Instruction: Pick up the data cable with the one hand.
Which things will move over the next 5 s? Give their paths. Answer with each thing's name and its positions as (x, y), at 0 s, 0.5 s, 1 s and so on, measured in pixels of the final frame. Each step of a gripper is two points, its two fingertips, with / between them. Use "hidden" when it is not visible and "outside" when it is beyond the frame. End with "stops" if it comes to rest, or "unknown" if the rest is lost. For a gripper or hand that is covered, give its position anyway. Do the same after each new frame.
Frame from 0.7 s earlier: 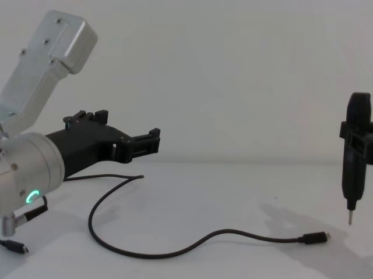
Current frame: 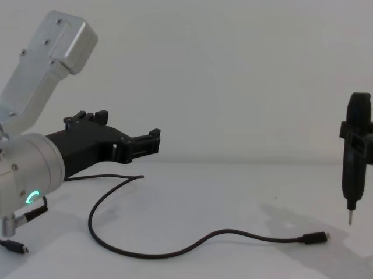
black data cable: (162, 228) (162, 228) (162, 228) (162, 228) (162, 228) (162, 228) (162, 228) (162, 228) (162, 228) (162, 226) (162, 217)
black test pen: (356, 152) (356, 152) (356, 152) (356, 152) (356, 152) (356, 152) (356, 152) (356, 152) (356, 152) (356, 151) (354, 139)
left gripper: (156, 134)/(103, 116) (168, 144)/(118, 123) (180, 153)/(133, 130) (196, 179)/(159, 151) (211, 206)/(182, 174) (221, 226)/(197, 192) (230, 237)/(205, 203) (236, 241)/(214, 212) (232, 237)/(221, 219) (228, 229)/(224, 221) (229, 212)/(226, 208)
right gripper: (344, 130)/(355, 128) (344, 130)/(355, 128) (344, 130)/(355, 128) (344, 130)/(355, 128) (344, 130)/(355, 128) (344, 130)/(355, 128) (344, 130)/(355, 128) (344, 130)/(355, 128) (344, 130)/(355, 128) (344, 129)/(355, 127) (343, 117)/(354, 115)

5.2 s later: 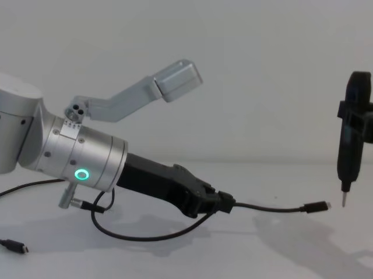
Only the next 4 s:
black data cable: (163, 212) (164, 204) (164, 202) stops
black test pen: (353, 132) (350, 118) (348, 112) (346, 111) (344, 112) (342, 114) (342, 116) (342, 119) (341, 121)
left gripper: (230, 204)/(227, 199) (230, 193)/(227, 188) (230, 190)/(227, 185) stops
right gripper: (343, 110)/(353, 108) (341, 96)/(352, 94) (339, 89)/(350, 89) (337, 88)/(348, 87) (335, 89)/(346, 89) (333, 91)/(344, 90) (333, 93)/(344, 93) (332, 96)/(343, 96) (332, 99)/(343, 98)

